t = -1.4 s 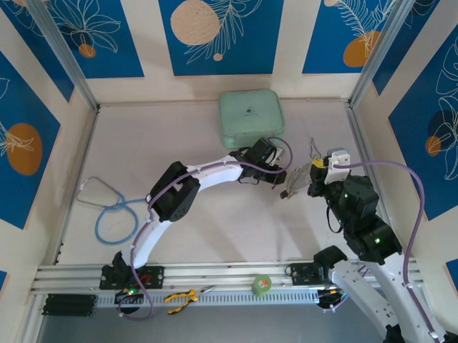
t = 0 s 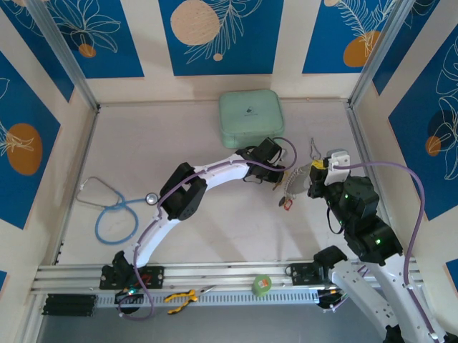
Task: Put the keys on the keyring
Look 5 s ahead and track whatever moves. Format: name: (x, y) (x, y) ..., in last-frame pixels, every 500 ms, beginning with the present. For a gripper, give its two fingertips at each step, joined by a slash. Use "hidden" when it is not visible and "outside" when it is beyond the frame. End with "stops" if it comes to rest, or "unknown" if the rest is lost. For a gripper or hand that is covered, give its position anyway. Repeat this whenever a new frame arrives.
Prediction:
large metal keyring with keys: (297, 183) (279, 187) (261, 191) (245, 201) (232, 217) (225, 224) (226, 224) (228, 221) stops
key with yellow tag: (279, 182) (251, 186) (224, 190) (201, 190) (198, 196) (204, 209) hidden hidden hidden (203, 208) (203, 208)
robot's left gripper: (280, 179)/(281, 179) (258, 172)/(258, 172) (215, 179)/(215, 179) (200, 191)/(200, 191) (196, 193)/(196, 193) (204, 205)/(205, 205) (201, 202)/(201, 202) (189, 198)/(190, 198) (194, 200)/(200, 202) (200, 181)/(208, 191) (219, 194)/(220, 207)
robot's right gripper: (315, 162)/(316, 162) (296, 165)/(296, 165) (256, 174)/(256, 174) (250, 186)/(250, 186) (233, 210)/(233, 209) (223, 213)/(223, 213) (221, 215)/(221, 215) (230, 203)/(230, 203) (234, 202)/(234, 202) (235, 204)/(235, 203) (232, 207)/(232, 207)

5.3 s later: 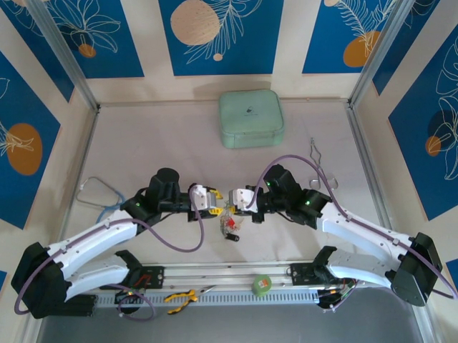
robot's left gripper: (222, 199)/(223, 209) (223, 201)/(224, 208) (224, 205)/(224, 206) (224, 205)/(224, 205) (215, 189)/(219, 210) (186, 188)/(199, 195) (187, 208)/(197, 208) (191, 185)/(200, 194) (191, 206)/(195, 216) (196, 206)/(200, 214) (196, 208)/(199, 213)

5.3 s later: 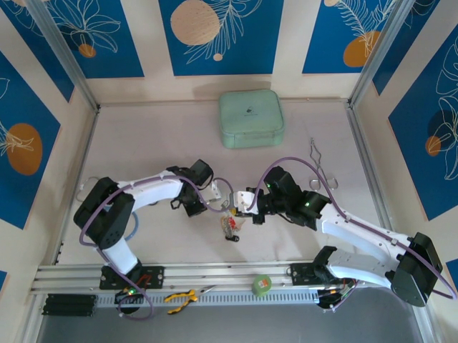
robot's left gripper: (197, 209)/(197, 210) (197, 203)/(198, 203) (189, 194)/(190, 194) (185, 193)/(186, 193) (182, 195)/(186, 196) (180, 194)/(189, 195) (181, 191)/(192, 193) (184, 191)/(190, 193) stops

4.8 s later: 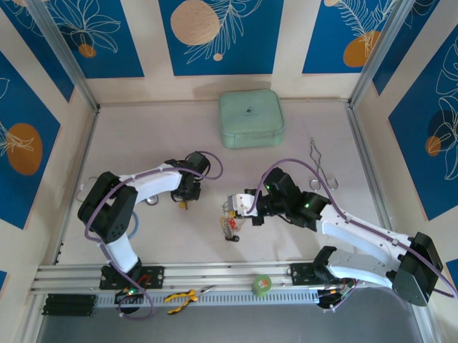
key with yellow tag: (184, 204) (184, 204) (184, 204) (184, 204) (186, 202) (199, 191) (212, 195) (215, 205) (217, 211) stops
robot's left gripper: (185, 194)/(188, 195) (185, 194)/(188, 195) (185, 194)/(188, 195) (185, 194)/(187, 195) (187, 190)/(188, 190) (197, 179)/(197, 180) (210, 194)/(210, 195) (216, 207)/(215, 208) (217, 211)/(216, 211) stops

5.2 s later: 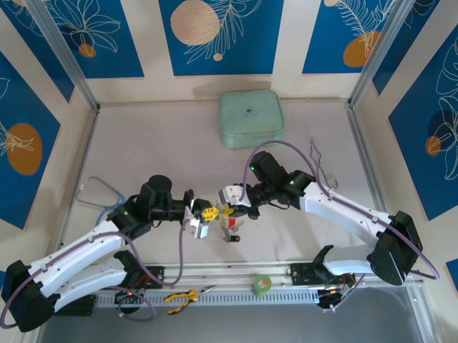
robot's left gripper: (218, 211)/(218, 212) (217, 211)/(217, 211) (217, 208)/(215, 217) (209, 188)/(212, 200) (215, 200)/(217, 210) (217, 203)/(218, 209) (219, 204)/(219, 204) stops
robot's right gripper: (224, 212)/(224, 212) (224, 210)/(224, 210) (224, 207)/(224, 207) stops

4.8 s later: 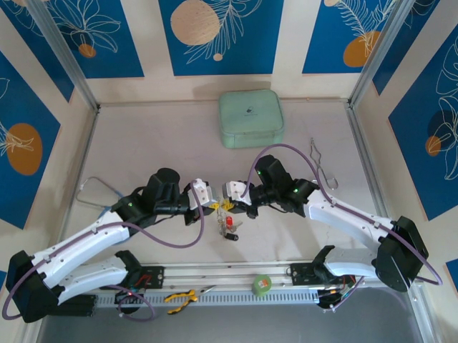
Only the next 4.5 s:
large metal keyring with keys: (225, 220) (225, 220) (224, 219) (223, 218) (203, 194) (195, 203) stops
key with yellow tag: (223, 213) (223, 213) (221, 213) (220, 212) (201, 196) (205, 217) (205, 217) (208, 217) stops
robot's left gripper: (218, 204)/(218, 205) (218, 205)/(218, 205) (219, 203)/(220, 208) (216, 198)/(216, 199) (195, 180)/(195, 180) (192, 187)/(193, 187) (194, 189)/(194, 188) stops
robot's right gripper: (223, 207)/(223, 207) (223, 206)/(223, 206) (222, 208)/(222, 207) (225, 204)/(226, 193) (206, 214)/(208, 202) (198, 203)/(203, 189) (197, 199)/(198, 196) (204, 197)/(204, 197) stops

